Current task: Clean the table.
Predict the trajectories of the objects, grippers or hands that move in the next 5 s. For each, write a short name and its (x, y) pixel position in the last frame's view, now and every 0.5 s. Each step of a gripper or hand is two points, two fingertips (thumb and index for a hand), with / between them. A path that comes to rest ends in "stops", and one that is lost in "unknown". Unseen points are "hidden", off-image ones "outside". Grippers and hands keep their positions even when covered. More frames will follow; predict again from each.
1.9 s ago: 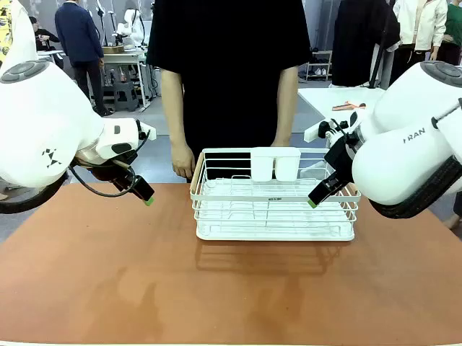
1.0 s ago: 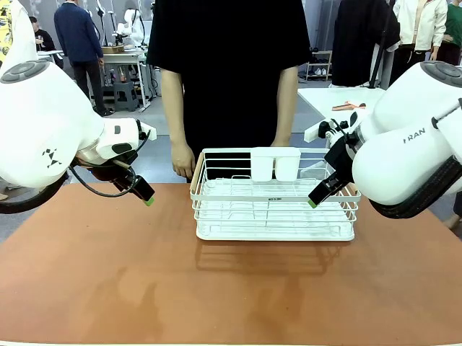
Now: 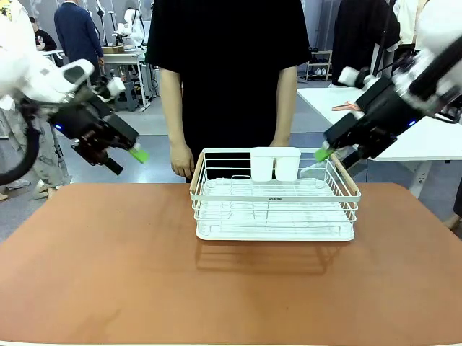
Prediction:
hand on the left: (193, 172)/(189, 179) (193, 172)/(189, 179) (193, 172)/(190, 179) (194, 172)/(191, 179) (194, 172)/(191, 179) (194, 172)/(191, 179) (197, 179)/(192, 187) (221, 177)/(215, 186) (260, 166)/(255, 175) (277, 159)/(273, 169) (258, 163)/(253, 172)
hand on the right: (270, 167)/(274, 176) (270, 167)/(274, 176) (270, 167)/(274, 176) (270, 167)/(275, 176) (271, 167)/(275, 176) (270, 167)/(274, 176) (275, 148)/(279, 155) (305, 118)/(311, 121) (334, 101)/(342, 101) (341, 101)/(350, 102) (347, 95)/(356, 98)
robot's left gripper: (149, 165)/(126, 174) (97, 122)/(87, 153) (24, 100)/(31, 139) outside outside stops
robot's right gripper: (343, 168)/(318, 161) (386, 145)/(373, 112) (444, 141)/(444, 96) outside outside stops

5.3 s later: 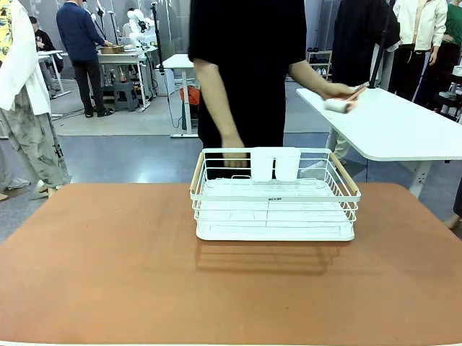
pink-handled lint roller: (345, 100) (341, 95) (337, 90) (369, 108) (399, 125) (406, 130) (403, 128) stops
hand on the left: (245, 165)/(240, 174) (227, 165)/(222, 174) (209, 166)/(204, 175) (210, 169)/(206, 178) (215, 171)/(212, 180) (216, 171)/(212, 180) (212, 171)/(208, 179) (207, 170)/(202, 179) (207, 170)/(202, 179) (210, 171)/(205, 179) (212, 171)/(206, 180)
hand on the right: (349, 94)/(357, 97) (340, 91)/(352, 96) (330, 89)/(347, 95) (369, 103)/(386, 109) (406, 117)/(422, 122) (414, 121)/(431, 125) (410, 119)/(426, 123) stops
robot's right gripper: outside outside outside outside outside outside outside (461, 132)/(450, 88) (447, 133)/(435, 91) (440, 135)/(429, 93) (437, 139)/(424, 98)

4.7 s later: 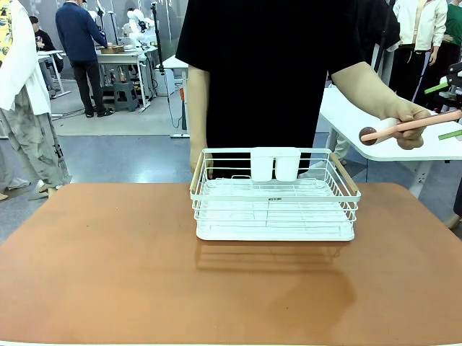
white wire dish rack: (275, 195) (275, 195) (275, 195) (275, 195) (275, 195) (275, 195) (275, 195) (275, 195) (275, 195) (274, 194) (266, 179)
hand on the left: (212, 171)/(206, 180) (212, 171)/(206, 180) (212, 171)/(207, 180) (212, 171)/(207, 180) (212, 171)/(207, 180) (212, 171)/(207, 180) (212, 171)/(206, 180) (210, 173)/(203, 183) (208, 175)/(198, 187) (208, 174)/(195, 188) (207, 160)/(192, 172)
hand on the right: (406, 118)/(423, 122) (406, 120)/(423, 123) (408, 118)/(424, 122) (409, 119)/(423, 123) (407, 123)/(422, 124) (400, 147)/(393, 162) (333, 167)/(335, 176) (321, 172)/(329, 180) (327, 172)/(337, 183) (329, 172)/(343, 183) (315, 158)/(333, 168)
robot's right gripper: (439, 136)/(427, 94) (435, 137)/(424, 101) (433, 131)/(425, 106) (428, 125)/(425, 116) stops

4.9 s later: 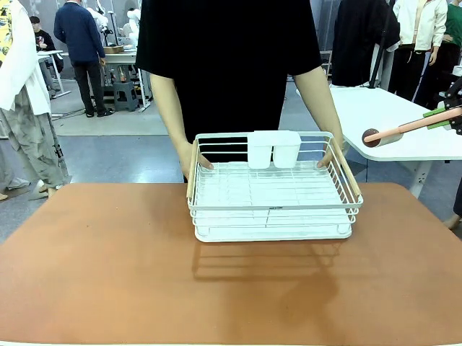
white wire dish rack: (272, 188) (243, 142) (248, 136) (244, 126) (226, 120) (207, 114) (213, 110) (225, 106) (231, 103) (214, 102) (205, 103)
pink-handled lint roller: (404, 129) (404, 129) (404, 129) (405, 128) (392, 142) (378, 156) (361, 165) (343, 173) (326, 180) (310, 188) (309, 190)
hand on the left: (212, 168)/(197, 180) (184, 126)/(171, 141) (195, 125)/(181, 136) (192, 120)/(178, 130) (177, 113)/(165, 122) (162, 105)/(153, 114) (170, 102)/(161, 111) (184, 100)/(175, 108) (192, 98)/(182, 107) (173, 99)/(162, 107) (163, 100)/(153, 108)
hand on the right: (318, 166)/(336, 175) (302, 126)/(318, 139) (297, 123)/(314, 134) (290, 120)/(306, 129) (272, 111)/(285, 120) (254, 103)/(264, 112) (258, 101)/(269, 109) (268, 100)/(279, 108) (273, 99)/(285, 107) (257, 98)/(269, 106) (251, 98)/(261, 106)
robot's right gripper: (428, 126)/(425, 117) (428, 126)/(425, 117) (428, 126)/(425, 117) (429, 123)/(426, 114) (435, 133)/(428, 126) (399, 145)/(393, 140) (394, 145)/(388, 141) (379, 153)/(373, 148) (342, 171)/(337, 167) (324, 180)/(320, 175) (323, 182)/(319, 177)

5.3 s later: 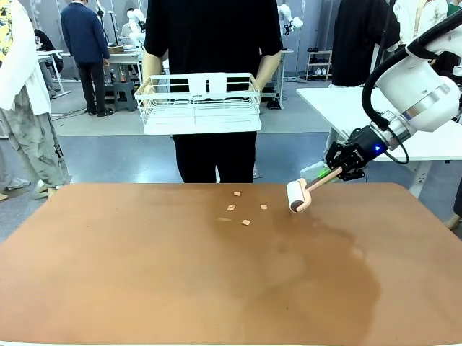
white wire dish rack: (200, 104) (204, 103) (206, 103) (208, 104) (209, 104) (211, 105) (212, 105) (212, 104) stops
pink-handled lint roller: (309, 191) (305, 191) (296, 192) (287, 194) (271, 196) (253, 196) (235, 197) (216, 197) (204, 197) (202, 196) (209, 192)
small peach paper scrap: (264, 207) (264, 207) (264, 207) (264, 207) hidden hidden (224, 197) hidden (191, 198) (185, 198) (192, 195)
small peach paper scrap: (231, 208) (231, 208) (231, 208) (231, 208) (231, 208) hidden hidden hidden hidden (194, 196) (199, 192)
hand on the left: (157, 100)/(148, 109) (160, 100)/(151, 109) (163, 100)/(153, 109) (165, 100)/(155, 110) (167, 100)/(157, 110) (168, 100)/(159, 110) stops
hand on the right: (247, 99)/(256, 107) (250, 98)/(259, 107) (252, 98)/(261, 107) (253, 98)/(262, 107) stops
robot's right gripper: (324, 182)/(319, 177) (320, 180)/(316, 176) (315, 187)/(311, 183) (304, 188)/(300, 183) (286, 189)/(283, 185) (265, 191)/(261, 186) (250, 192)/(247, 187) (232, 193)/(228, 188) (219, 193)/(215, 188) (215, 192)/(211, 187) (224, 185)/(220, 181)

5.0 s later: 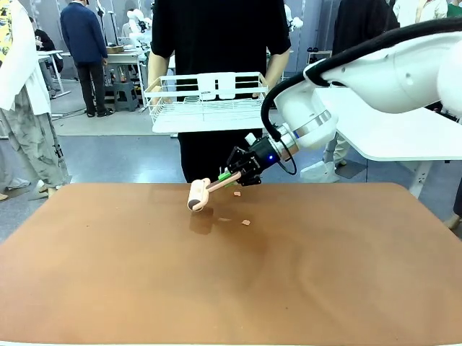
pink-handled lint roller: (209, 192) (233, 184) (258, 175) (322, 174) (355, 180) (358, 180) (360, 181) (361, 185) (348, 194) (335, 202) (326, 207)
small peach paper scrap: (192, 195) (214, 186) (237, 177) (300, 176) (333, 183) (335, 184) (338, 185) (338, 189) (328, 197) (316, 205) (308, 210)
small peach paper scrap: (199, 192) (222, 183) (245, 174) (308, 173) (341, 180) (344, 181) (346, 182) (347, 186) (335, 195) (323, 202) (315, 208)
robot's right gripper: (224, 185)/(220, 181) (235, 177)/(232, 171) (279, 169)/(275, 163) (346, 166)/(342, 160) (374, 170)/(369, 165) (375, 170)/(371, 165) (376, 170)/(373, 167) (380, 175)/(375, 170) (366, 187)/(361, 182) (352, 190)/(347, 185) (341, 198)/(337, 193)

